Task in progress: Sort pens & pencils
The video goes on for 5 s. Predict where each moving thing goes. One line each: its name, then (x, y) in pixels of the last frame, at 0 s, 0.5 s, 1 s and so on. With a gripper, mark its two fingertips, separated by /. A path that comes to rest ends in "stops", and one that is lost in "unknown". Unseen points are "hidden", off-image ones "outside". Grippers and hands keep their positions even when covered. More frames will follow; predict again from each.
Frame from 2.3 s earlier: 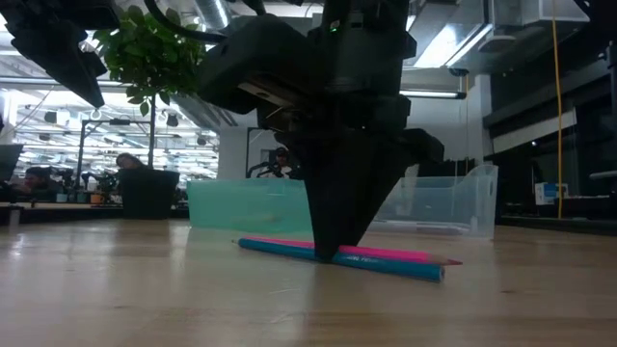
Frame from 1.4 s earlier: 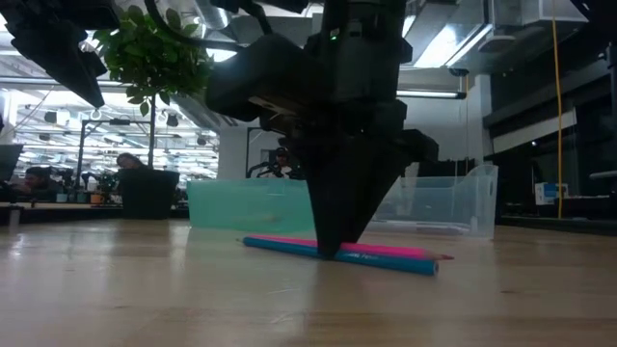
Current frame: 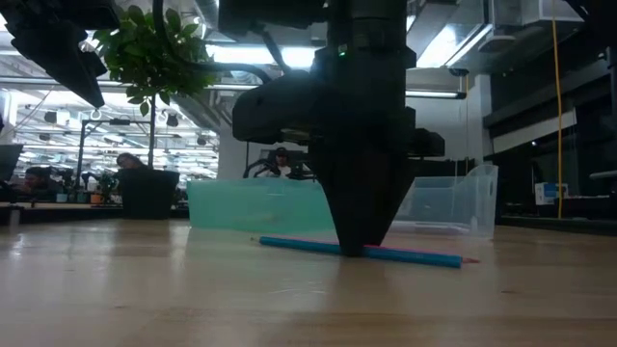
pink pencil: (371, 250) (389, 254) (406, 259) (420, 262) (420, 262) (420, 262) (420, 262) (420, 262) (393, 256) (382, 253) (376, 252)
blue pencil: (357, 251) (354, 253) (351, 255) (349, 256) stops
robot's right gripper: (377, 237)/(390, 233) (390, 241)/(406, 237) (434, 253)/(450, 247) (513, 263)/(527, 255) outside (577, 264)/(584, 253) (534, 260)/(541, 251) (505, 256)/(514, 248) (494, 252)/(497, 250) (465, 243)/(465, 243) (458, 242)/(458, 242)

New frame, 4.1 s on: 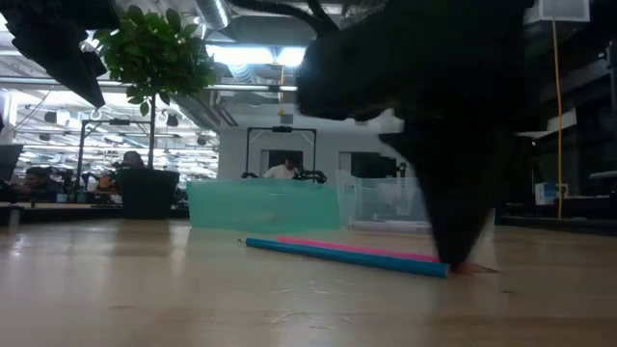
pink pencil: (387, 254) (381, 253) (375, 252) (367, 241) (372, 241) (380, 249) (380, 249) (380, 249) (371, 249) (359, 248) (334, 182)
robot's right gripper: (483, 248)/(484, 247) (464, 243)/(464, 243) (458, 242)/(458, 242) (441, 212)/(441, 212) (433, 180)/(433, 180) (401, 179)/(409, 177) (354, 186)/(375, 183) (377, 259)/(399, 252) (380, 260)/(386, 258) (372, 240)/(374, 239) (330, 176)/(330, 176)

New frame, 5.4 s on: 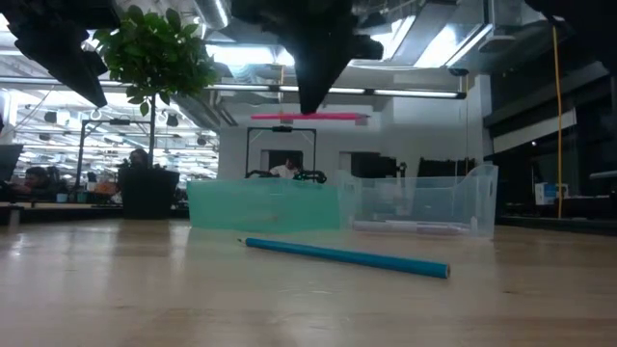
pink pencil: (310, 117) (299, 177) (275, 221) stops
robot's left gripper: (106, 105)/(99, 98) (107, 105)/(101, 98) (110, 105)/(104, 99) (109, 105)/(104, 99) (113, 108)/(109, 102) (146, 126)/(137, 120) (160, 96)/(142, 91) (225, 128)/(205, 133) (268, 145)/(247, 153) (294, 158)/(275, 163) (302, 219)/(282, 227)
robot's right gripper: (316, 102)/(316, 102) (295, 120)/(295, 120) (290, 130)/(291, 130) (269, 113)/(272, 115) (382, 185)/(388, 184) (454, 229)/(452, 216) (369, 44)/(382, 49) outside outside outside outside

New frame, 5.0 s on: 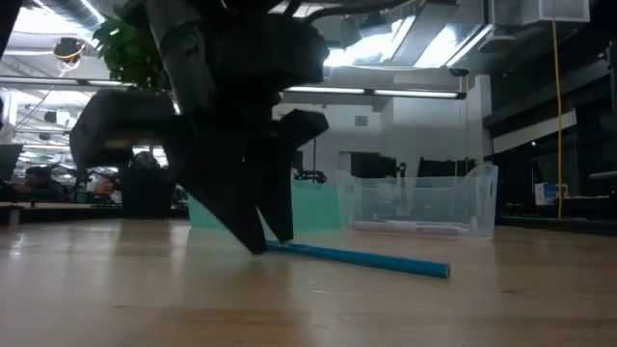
blue pencil: (345, 256) (345, 256) (345, 256) (345, 256) (343, 256) (327, 256) (288, 255) (257, 254) (227, 252) (186, 247) (191, 245)
robot's left gripper: (302, 219)/(282, 227) (332, 196)/(316, 205) (333, 202)/(317, 210) (337, 234)/(321, 242) (328, 240)/(314, 247) (308, 249)/(307, 250) (260, 262)/(259, 263) (216, 265)/(215, 266) (206, 263)/(204, 263) (184, 232)/(182, 233) (190, 226)/(190, 226)

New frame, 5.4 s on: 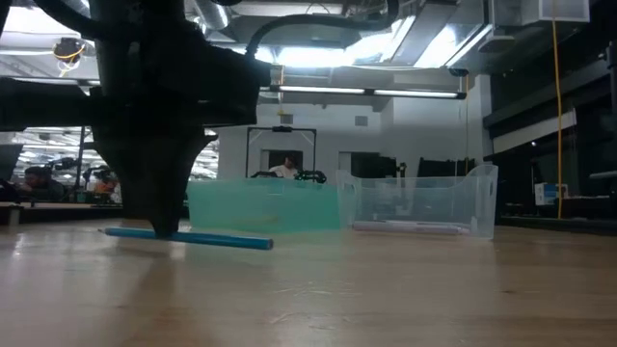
blue pencil: (187, 237) (195, 193) (210, 142) (233, 133) (261, 153) (272, 182) (275, 206) (278, 223) stops
robot's left gripper: (187, 218)/(187, 218) (191, 193)/(191, 193) (199, 129)/(199, 129) (236, 110)/(236, 110) (267, 140)/(267, 140) (268, 176)/(268, 176) (269, 179)/(269, 179) (268, 179)/(269, 179) (269, 104)/(270, 103) outside outside

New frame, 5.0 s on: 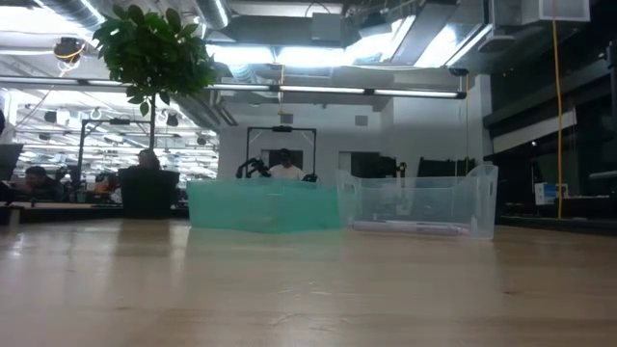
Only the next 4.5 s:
robot's left gripper: outside outside (109, 14)/(111, 11) (109, 28)/(111, 24) (111, 37)/(113, 34) (110, 61)/(112, 58) (122, 50)/(122, 43) (155, 63)/(154, 56) (154, 67)/(153, 61) (136, 54)/(135, 47)
robot's right gripper: outside outside outside/(525, 9) (533, 14)/(540, 21) (553, 23)/(563, 30) (574, 49)/(583, 56) (585, 50)/(595, 57) (578, 48)/(588, 56) (554, 29)/(561, 40) (548, 2)/(552, 14)

